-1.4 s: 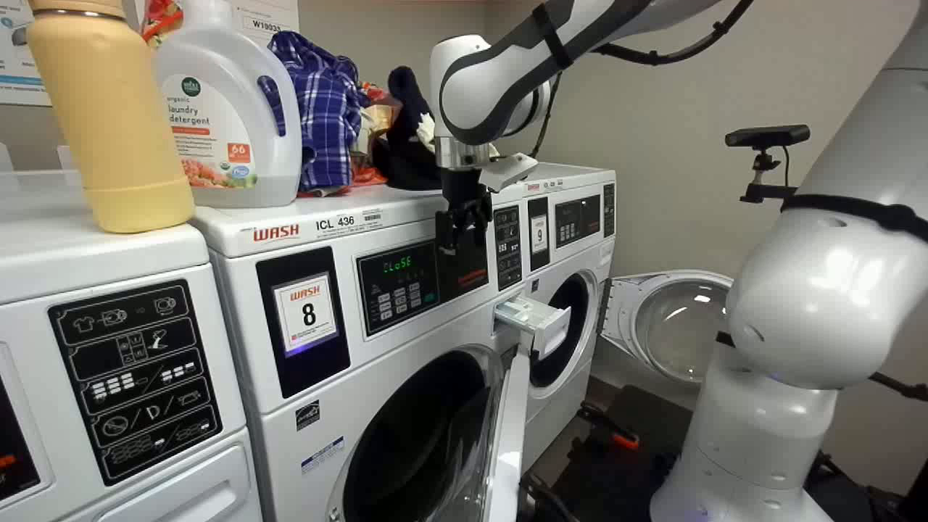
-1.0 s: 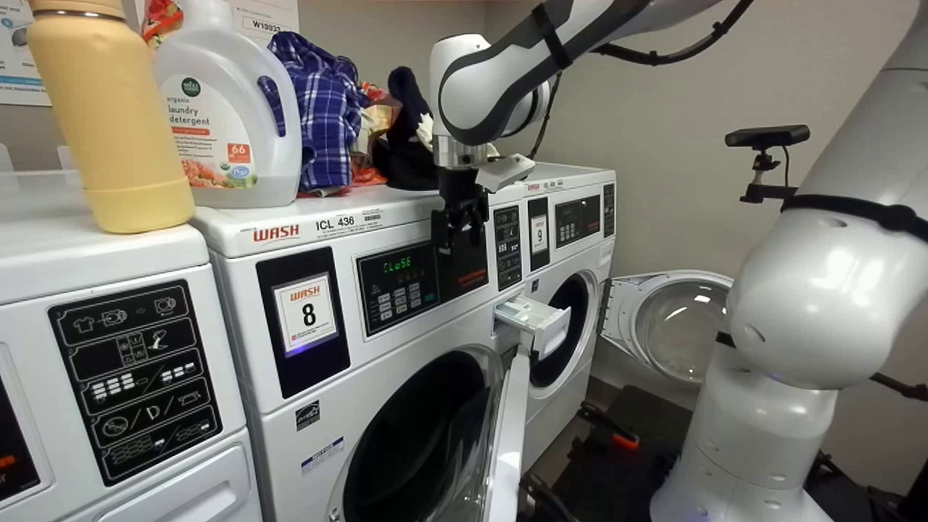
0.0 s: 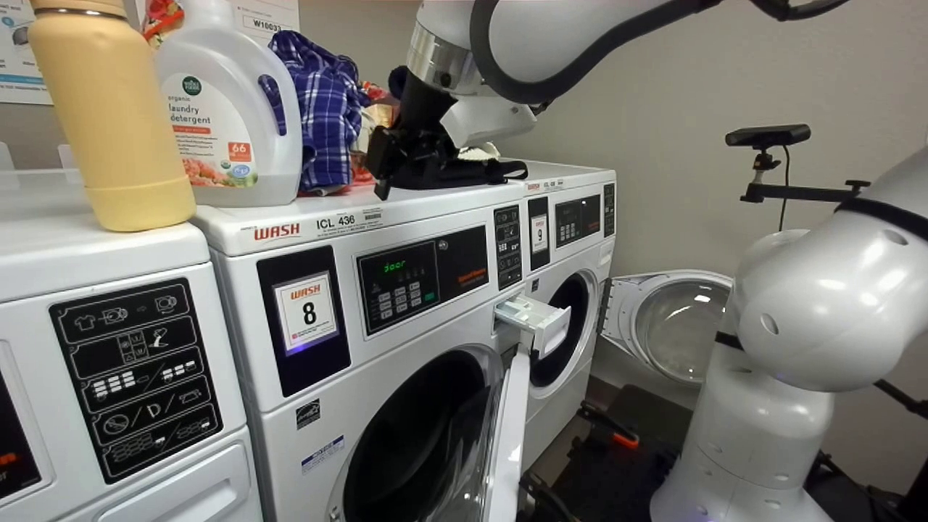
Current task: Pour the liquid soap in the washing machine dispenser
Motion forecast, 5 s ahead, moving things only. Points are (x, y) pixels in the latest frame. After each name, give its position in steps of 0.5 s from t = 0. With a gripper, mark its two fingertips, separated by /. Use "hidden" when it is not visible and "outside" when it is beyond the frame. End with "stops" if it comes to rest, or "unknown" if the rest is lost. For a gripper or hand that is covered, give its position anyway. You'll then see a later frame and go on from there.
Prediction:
gripper: (425, 182)/(381, 195) (379, 161)/(326, 167) (362, 149)/(305, 149) (355, 141)/(296, 136) (342, 115)/(281, 107) (344, 102)/(284, 96) (328, 97)/(269, 94) (321, 93)/(262, 92) (308, 92)/(269, 93) (294, 94)/(280, 95) (303, 95)/(290, 96)

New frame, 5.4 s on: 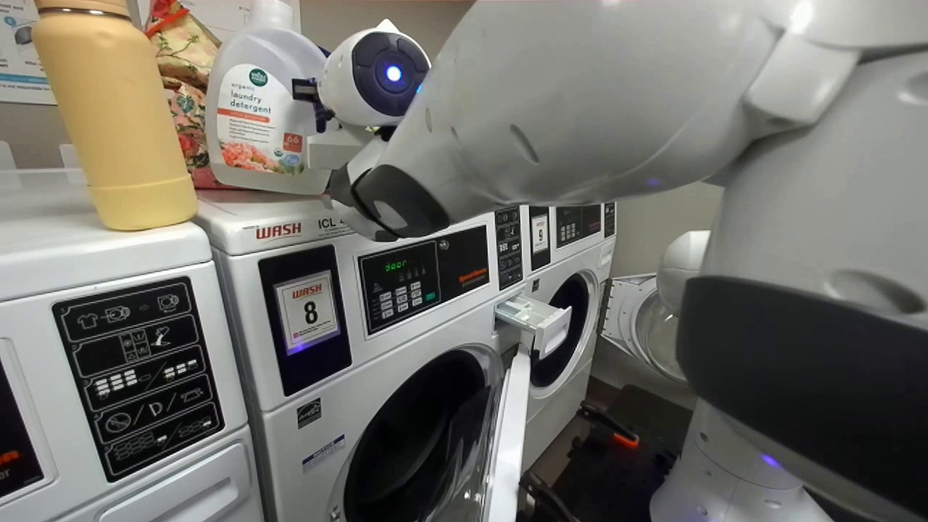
white laundry detergent bottle: (274, 104) (321, 72) (392, 81) (454, 87) (494, 92) (513, 118) (538, 141) (552, 176) (561, 209) (574, 224) (596, 238)
gripper: (338, 96)/(325, 95) (388, 65)/(375, 62) (449, 72)/(437, 71) (507, 78)/(496, 77) (543, 79)/(532, 79) (562, 105)/(552, 106) (583, 123)/(573, 125) (592, 150)/(583, 154) (585, 170)/(577, 176) (584, 178)/(579, 185) (600, 188)/(597, 197)

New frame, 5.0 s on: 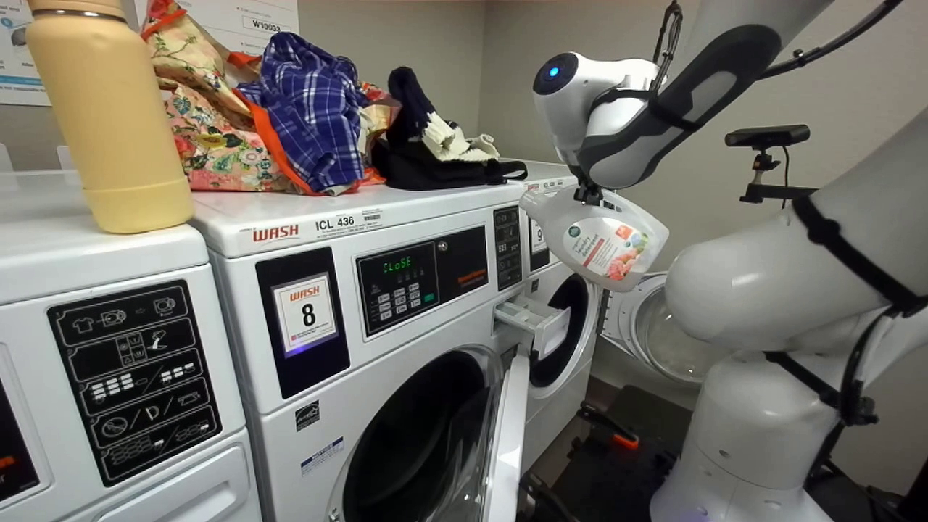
white laundry detergent bottle: (596, 238) (598, 257) (605, 264) (608, 260) (606, 257) (607, 250) (615, 239) (616, 235) (615, 231) stops
gripper: (600, 188)/(597, 197) (596, 211)/(595, 219) (600, 219)/(600, 227) (597, 216)/(598, 223) (584, 220)/(587, 227) (578, 219)/(583, 225) (577, 215)/(582, 220) (576, 211)/(582, 215) stops

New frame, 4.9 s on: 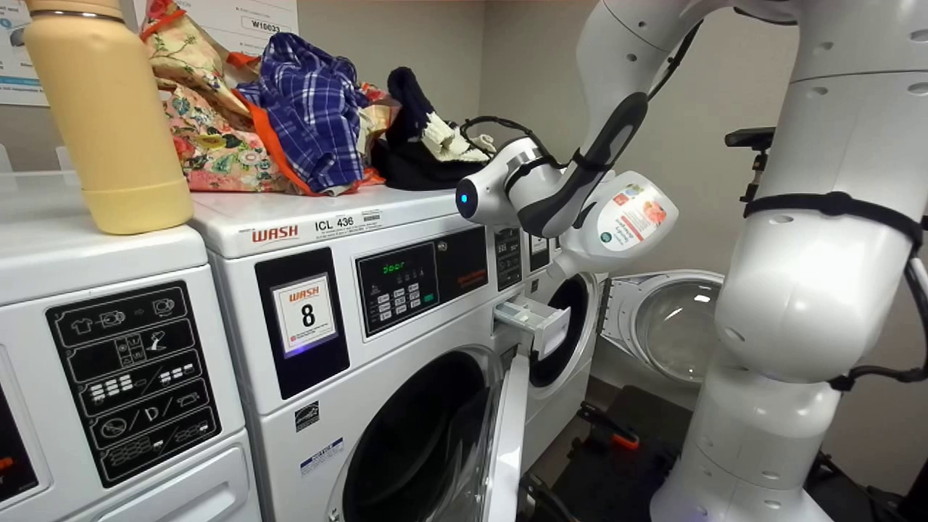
white laundry detergent bottle: (613, 226) (613, 226) (603, 221) (592, 215) (575, 203) (539, 174) (498, 137) (442, 90) (396, 71) (366, 85) (336, 100)
gripper: (569, 212)/(576, 215) (569, 211)/(576, 214) (569, 204)/(576, 208) (566, 189)/(571, 194) (558, 171)/(562, 178) (545, 138)/(546, 146) (512, 90)/(511, 100) (467, 32)/(462, 41) (425, 29)/(417, 34) (385, 47)/(375, 49) (367, 69)/(357, 69)

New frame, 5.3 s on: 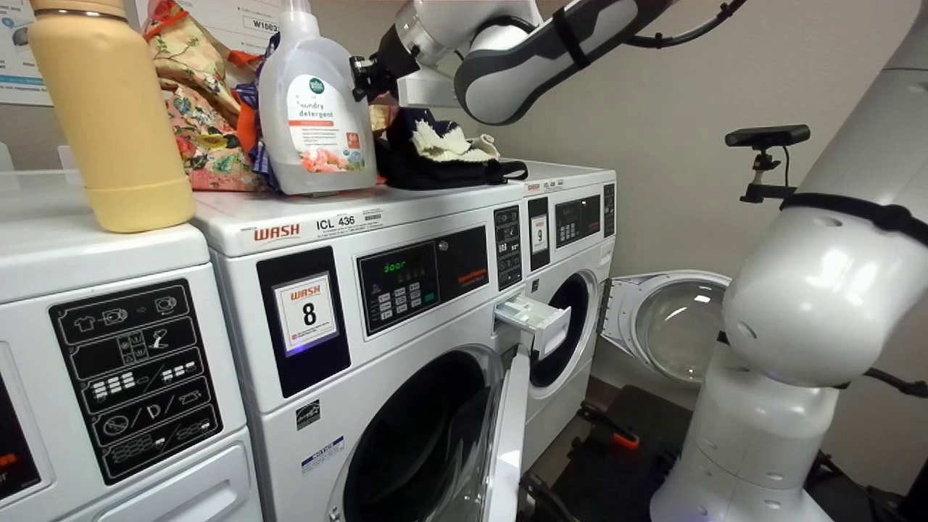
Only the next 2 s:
white laundry detergent bottle: (316, 110) (332, 111) (341, 110) stops
gripper: (366, 95)/(356, 94) (387, 87)/(374, 86) (404, 65)/(367, 60) (403, 61)/(362, 56) (409, 51)/(366, 46)

